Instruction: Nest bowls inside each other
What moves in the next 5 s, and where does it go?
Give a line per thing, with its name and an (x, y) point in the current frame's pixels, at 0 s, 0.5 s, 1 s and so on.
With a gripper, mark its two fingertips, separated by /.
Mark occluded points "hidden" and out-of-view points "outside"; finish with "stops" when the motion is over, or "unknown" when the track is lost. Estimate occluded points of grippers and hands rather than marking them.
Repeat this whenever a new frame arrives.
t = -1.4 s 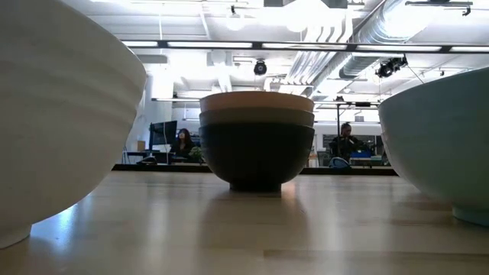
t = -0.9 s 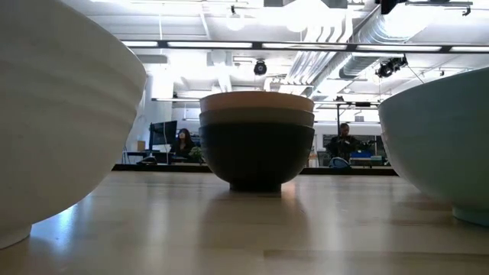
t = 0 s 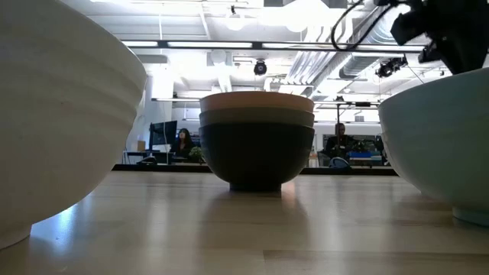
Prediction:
pale pink bowl: (428, 162) (428, 162) (428, 162) (428, 162) (428, 162) (428, 162) (428, 162) (428, 162) (413, 160) (403, 154) (377, 108)
robot's right gripper: (475, 77)/(466, 84) (428, 95)/(420, 100) (426, 105)/(417, 110) (407, 115)/(400, 120) (411, 127)/(403, 133) (401, 133)/(394, 138) (402, 132)/(395, 137) (406, 143)/(397, 148) (399, 152)/(398, 152) (394, 148)/(394, 148) (381, 117)/(381, 117)

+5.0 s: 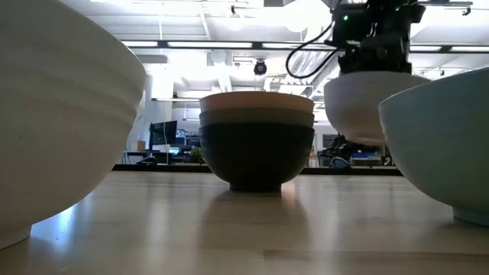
pale pink bowl: (377, 108) (354, 70) (330, 33) (304, 15) (284, 29) (265, 37) (255, 47) (258, 78) (255, 97) (253, 107) (252, 112)
robot's left gripper: outside outside outside outside (124, 5)/(128, 0) (118, 3)/outside outside outside outside outside outside
robot's right gripper: (381, 117)/(381, 117) (391, 80)/(391, 80) (369, 32)/(369, 32) (327, 35)/(327, 35) (309, 50)/(309, 50) (295, 57)/(295, 57) (288, 70)/(288, 70) (291, 87)/(291, 87) (286, 97)/(286, 97) (284, 113)/(284, 113) (278, 112)/(286, 115)

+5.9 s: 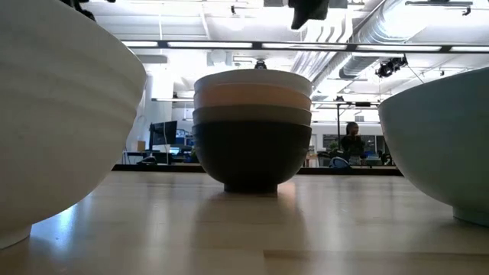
cream bowl: hidden hidden hidden hidden hidden hidden hidden hidden hidden (167, 24) (203, 34)
white ribbed bowl: (11, 113) (11, 113) (11, 113) (11, 113) (11, 113) (15, 113) (26, 112) (32, 112) stops
robot's left gripper: (78, 39)/(69, 25) (59, 34)/(36, 11) (41, 63)/(7, 43) (8, 90)/outside (9, 106)/outside outside (8, 127)/(8, 127) (94, 113)/(94, 113) (143, 58)/(143, 57) (176, 37)/(176, 37) (227, 37)/(227, 37)
robot's right gripper: (294, 10)/(296, 29) outside outside outside outside outside outside outside outside outside outside

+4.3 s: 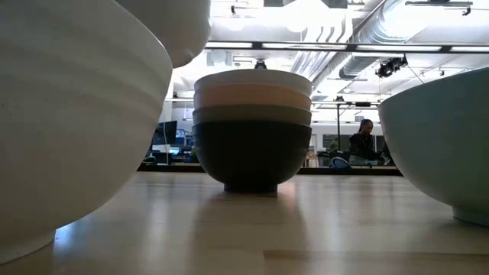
cream bowl: (153, 20) (189, 30) (225, 40) (250, 52) (257, 66) (257, 85) (255, 88) (254, 105) stops
robot's left gripper: (162, 38)/(162, 38) (208, 35)/(208, 35) (235, 51)/(235, 51) (245, 64)/(245, 64) (251, 78)/(251, 78) (248, 91)/(248, 91) (248, 93)/(249, 89) (261, 66)/(264, 55) (239, 55)/(239, 44) (228, 3)/outside outside
robot's right gripper: outside outside outside outside outside outside outside outside outside outside/(421, 1) outside/(447, 10)

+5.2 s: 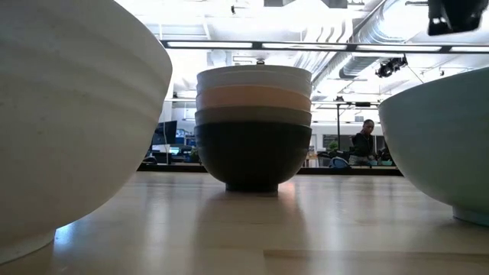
mint green bowl: (483, 145) (483, 145) (483, 145) (485, 145) (487, 104) (487, 64) (443, 2) (397, 5) (351, 8) (321, 16) (295, 17)
robot's left gripper: outside outside outside outside outside outside outside (157, 10)/(155, 2) (134, 43)/(132, 33) (134, 59)/(132, 50) (132, 69)/(131, 60)
robot's right gripper: outside/(460, 26) outside outside outside outside outside (458, 47)/(458, 47) (426, 19)/(426, 19) (372, 38)/(372, 38) (346, 50)/(346, 50) (318, 40)/(318, 40)

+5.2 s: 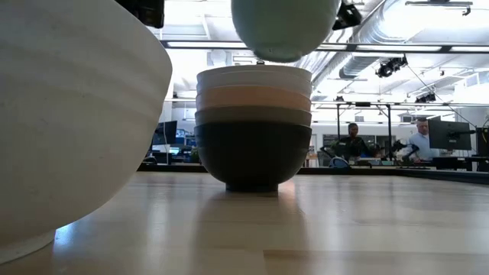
mint green bowl: (285, 15) (268, 27) (261, 50) (258, 62) (254, 70) (253, 71) (254, 75) (254, 71) (258, 72) (258, 86) (258, 91)
robot's left gripper: (134, 67)/(133, 57) (132, 65)/(131, 54) (138, 63)/(137, 51) (138, 63)/(137, 51) (138, 63)/(137, 51) (138, 63)/(137, 51) (138, 63)/(137, 51) (138, 62)/(136, 51) (140, 62)/(139, 50) (144, 59)/(143, 47) (145, 58)/(143, 45)
robot's right gripper: (310, 41)/(310, 41) (292, 51)/(292, 51) (287, 64)/(287, 64) (282, 81)/(282, 81) (278, 84)/(278, 84) (277, 83)/(277, 83) (278, 93)/(278, 93) (278, 93)/(278, 93) (271, 87)/(281, 96) (268, 79)/(279, 89) (273, 75)/(283, 83)

